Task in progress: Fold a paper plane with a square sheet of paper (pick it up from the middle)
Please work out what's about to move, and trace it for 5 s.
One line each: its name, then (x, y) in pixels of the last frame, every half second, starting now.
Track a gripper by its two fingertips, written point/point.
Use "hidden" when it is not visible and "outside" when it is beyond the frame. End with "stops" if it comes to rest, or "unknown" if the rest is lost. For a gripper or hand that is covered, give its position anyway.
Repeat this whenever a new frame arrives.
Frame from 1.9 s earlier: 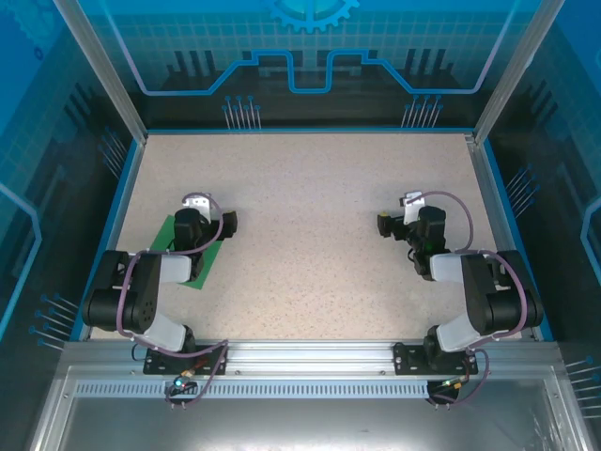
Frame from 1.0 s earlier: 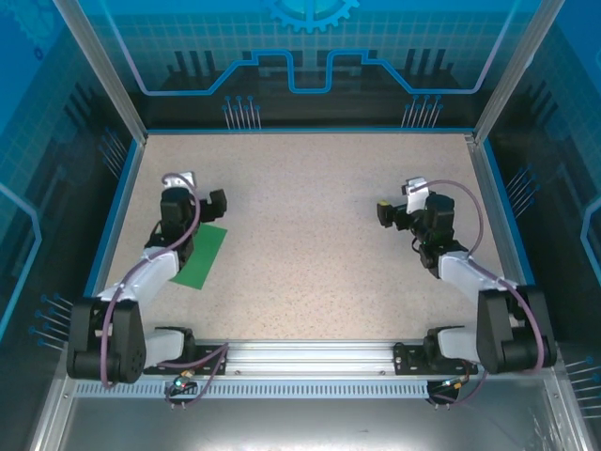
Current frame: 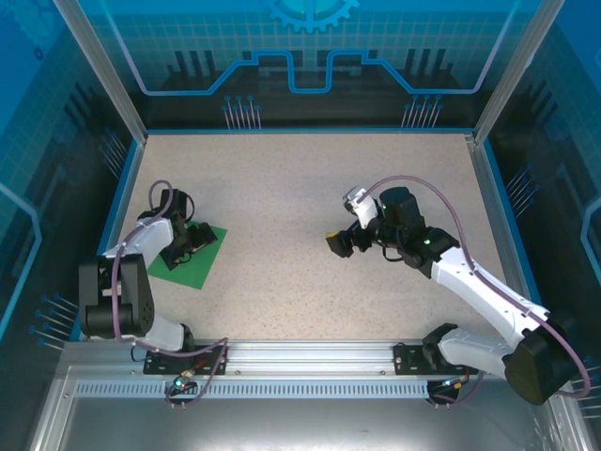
green square paper sheet: (184, 251) (189, 246) (195, 247) (202, 248) (208, 248) (208, 248) (217, 252) (244, 253) (277, 252) (279, 253) (285, 255)
robot's left gripper: (181, 261)/(208, 243) (189, 257)/(217, 241) (207, 257)/(237, 245) (230, 253)/(260, 244) (197, 250)/(226, 235) (203, 256)/(229, 241) (207, 260)/(234, 246) (232, 263)/(261, 251) (297, 257)/(326, 247) (248, 248)/(280, 241) (245, 260)/(276, 254)
robot's right gripper: (329, 235)/(352, 212) (328, 236)/(351, 214) (326, 236)/(349, 215) (330, 232)/(353, 212) (330, 232)/(353, 212) (330, 232)/(353, 212) (335, 227)/(358, 208) (335, 235)/(355, 218) (343, 249)/(363, 231) (337, 261)/(356, 244) (327, 267)/(346, 250)

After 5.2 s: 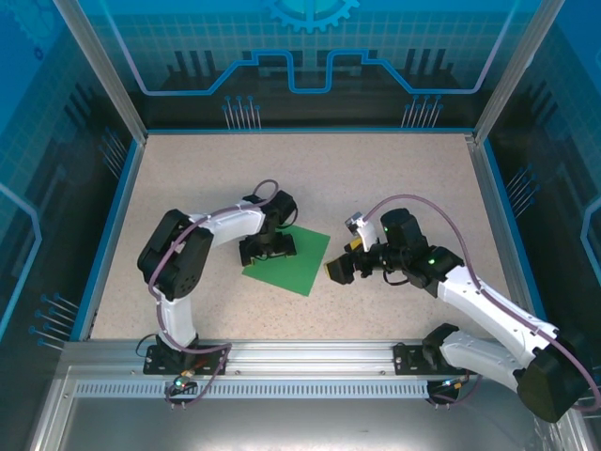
green square paper sheet: (287, 256) (314, 263) (323, 264) (323, 264) (323, 264) (323, 264) (323, 264) (322, 263) (317, 260) (311, 255) (289, 242)
robot's left gripper: (254, 263)/(285, 257) (289, 273)/(320, 264) (269, 254)/(302, 249) (243, 245)/(274, 245) (247, 257)/(276, 255) (244, 268)/(273, 265) (244, 268)/(273, 264) (244, 268)/(273, 264) (244, 269)/(273, 265) (244, 269)/(273, 265) (227, 262)/(257, 253)
robot's right gripper: (326, 266)/(345, 249) (328, 268)/(349, 254) (320, 271)/(346, 262) (317, 258)/(351, 261) (308, 258)/(341, 266) (303, 252)/(334, 261) (307, 256)/(336, 264) (307, 257)/(335, 264) (306, 256)/(328, 261) (306, 253)/(318, 255) (287, 237)/(295, 238)

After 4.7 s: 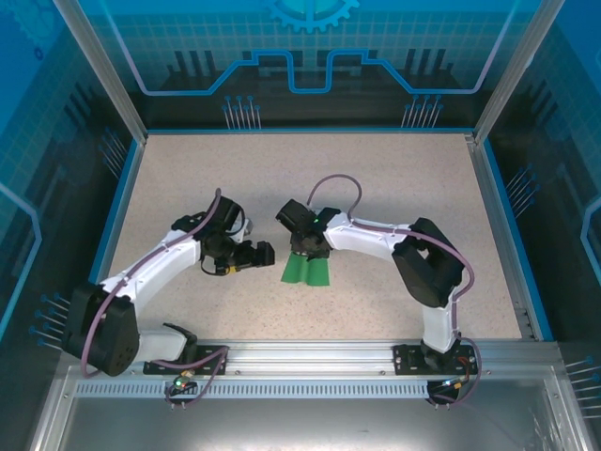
green square paper sheet: (308, 252) (276, 235) (285, 245) (294, 255) (300, 263) stops
robot's left gripper: (240, 269)/(270, 263) (221, 262)/(250, 251) (240, 257)/(265, 242) (263, 258)/(285, 245) (272, 257)/(287, 248) (271, 259)/(285, 252) (269, 259)/(284, 251) (271, 259)/(284, 252) (276, 262)/(287, 255) (283, 266)/(290, 262) (286, 267)/(291, 265)
robot's right gripper: (303, 247)/(311, 249) (274, 232)/(281, 234) (292, 251)/(298, 253) (303, 258)/(308, 260) (302, 260)/(308, 262) stops

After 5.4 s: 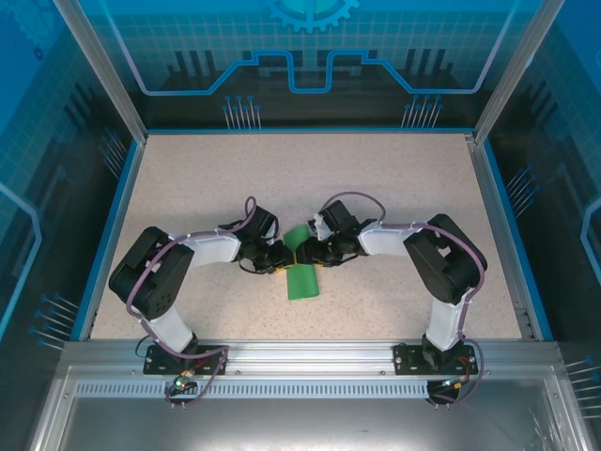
robot's right gripper: (298, 261)/(308, 263) (314, 261)/(327, 262) (310, 257)/(315, 258) (311, 263)/(316, 264) (316, 264)/(320, 265) (314, 258)/(317, 258) (316, 253)/(318, 254) (328, 250)/(331, 250) (315, 238)/(317, 239) (314, 242)/(317, 242) (327, 238)/(330, 238)

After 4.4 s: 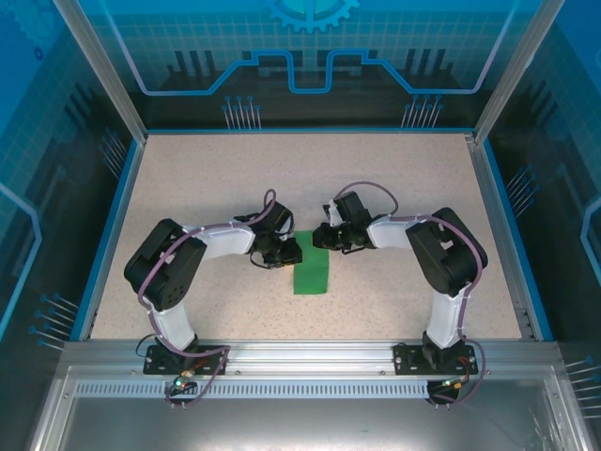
robot's right gripper: (313, 242)/(316, 242) (323, 238)/(326, 239) (319, 234)/(322, 234) (317, 233)/(320, 233) (325, 228)/(327, 229) (320, 242)/(322, 242) (315, 268)/(317, 268) (316, 277)/(318, 277) (321, 287)/(324, 287) (315, 285)/(318, 285) (317, 296)/(320, 296)

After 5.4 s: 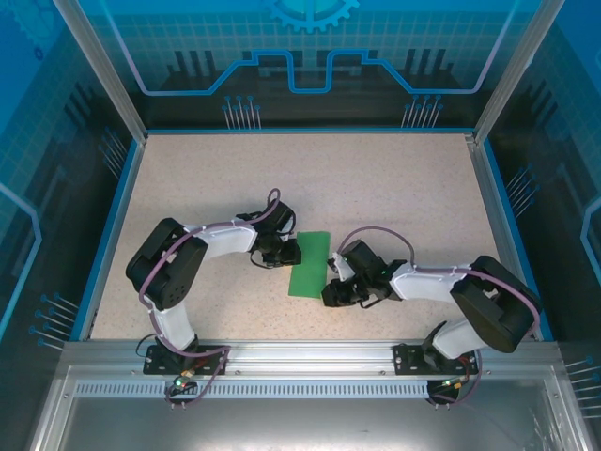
robot's left gripper: (292, 264)/(296, 264) (292, 264)/(296, 264) (291, 264)/(296, 263) (291, 264)/(296, 263) (289, 265)/(294, 264) (288, 265)/(293, 265) (281, 265)/(292, 265) (268, 282)/(285, 276) (275, 289)/(291, 281) (279, 291)/(293, 282) (281, 295)/(294, 288)
robot's right gripper: (323, 301)/(326, 300) (308, 271)/(311, 271) (318, 265)/(322, 265) (314, 249)/(318, 249) (314, 242)/(318, 243) (321, 236)/(324, 236) (311, 261)/(314, 261) (314, 272)/(316, 272) stops

